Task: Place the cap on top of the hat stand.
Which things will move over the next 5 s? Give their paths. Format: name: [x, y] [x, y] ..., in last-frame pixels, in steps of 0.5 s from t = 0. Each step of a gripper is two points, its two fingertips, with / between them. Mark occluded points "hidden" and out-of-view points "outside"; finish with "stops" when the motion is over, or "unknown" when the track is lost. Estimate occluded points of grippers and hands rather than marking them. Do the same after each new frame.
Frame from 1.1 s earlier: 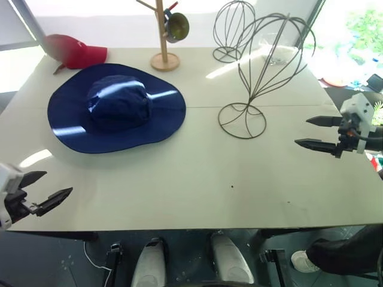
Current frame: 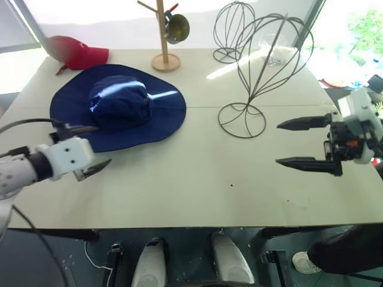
blue wide-brimmed hat: [118, 108] [123, 105] [125, 102] [132, 86] [177, 57] [244, 25] [294, 14] [290, 55] [277, 74] [277, 80] [281, 80]
left gripper: [99, 128]/[112, 159] [128, 126]/[131, 150] [134, 125]/[136, 136] [136, 92]/[139, 96] [167, 49]/[169, 51] [214, 14]/[215, 14] [255, 13]/[256, 14] [242, 70]/[242, 73] [235, 91]/[235, 93] [233, 92]/[232, 100] [239, 77]/[231, 103]
right gripper: [276, 127]/[275, 160] [273, 125]/[270, 162] [274, 117]/[270, 156] [298, 97]/[288, 136] outside outside outside outside outside outside outside

